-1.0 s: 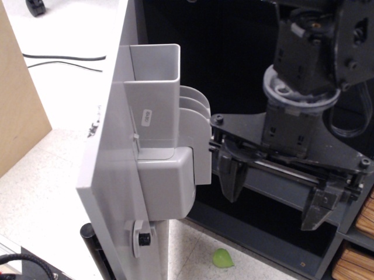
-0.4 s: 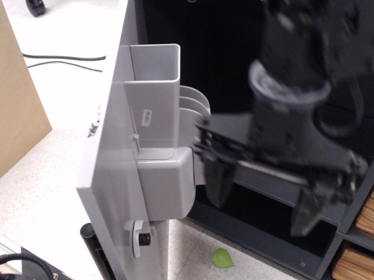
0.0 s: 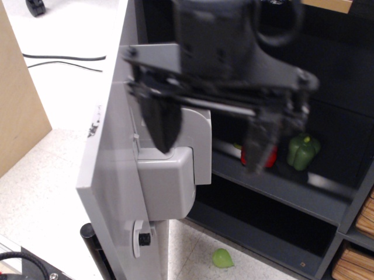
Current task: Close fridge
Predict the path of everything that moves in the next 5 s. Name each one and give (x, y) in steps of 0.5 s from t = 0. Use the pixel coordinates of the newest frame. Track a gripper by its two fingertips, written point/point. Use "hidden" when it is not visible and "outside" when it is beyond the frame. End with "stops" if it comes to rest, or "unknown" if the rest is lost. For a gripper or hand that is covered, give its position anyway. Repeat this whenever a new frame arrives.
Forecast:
grey fridge door: (138, 156) (138, 156) (138, 156) (176, 154) (228, 148) (237, 141) (245, 134) (246, 130) (248, 124) (247, 120) (247, 118)
black robot gripper: (165, 153)/(251, 174) (102, 109)/(183, 122) (67, 117)/(143, 129) (141, 133)/(217, 139) (240, 93)/(316, 90) (230, 127)/(301, 133) (220, 160)/(286, 176) (250, 159)/(310, 175) (279, 139)/(335, 153) (288, 126)/(341, 139) (293, 125)/(345, 137)

